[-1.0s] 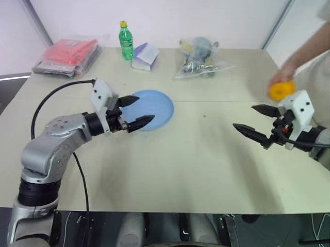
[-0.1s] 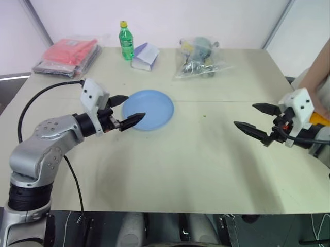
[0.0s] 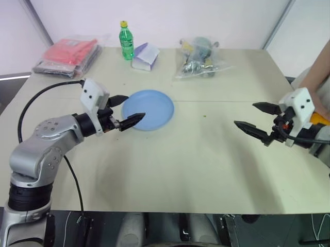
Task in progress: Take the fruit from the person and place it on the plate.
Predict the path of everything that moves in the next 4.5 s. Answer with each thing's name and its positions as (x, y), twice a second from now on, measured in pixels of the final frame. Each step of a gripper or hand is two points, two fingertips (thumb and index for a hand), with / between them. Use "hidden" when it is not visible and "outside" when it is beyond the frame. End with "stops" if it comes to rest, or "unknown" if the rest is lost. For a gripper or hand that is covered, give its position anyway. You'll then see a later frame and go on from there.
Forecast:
orange fruit: (320, 120) (247, 81) (189, 41) (189, 42) (189, 44) (188, 44) (189, 41) (175, 62) (150, 106) (148, 115)
left gripper: (129, 97)/(145, 114) (130, 97)/(147, 114) (131, 96)/(147, 113) (132, 83)/(151, 100) (128, 70)/(149, 86) (129, 70)/(150, 87) (130, 70)/(152, 87) (123, 85)/(143, 101) (102, 112)/(122, 126) (103, 109)/(124, 123)
right gripper: (253, 104)/(234, 121) (251, 103)/(232, 121) (250, 103)/(232, 121) (232, 60)/(208, 65) (209, 48)/(186, 51) (198, 47)/(176, 50) (197, 46)/(178, 48) (183, 65)/(166, 71) (156, 104)/(145, 115) (154, 109)/(143, 119)
human hand: (327, 117)/(315, 118) (253, 74)/(234, 82) (194, 34)/(176, 40) (194, 34)/(175, 41) (195, 37)/(174, 44) (194, 36)/(173, 44) (194, 33)/(173, 42) (234, 56)/(226, 47) (264, 89)/(258, 84) (264, 89)/(258, 84)

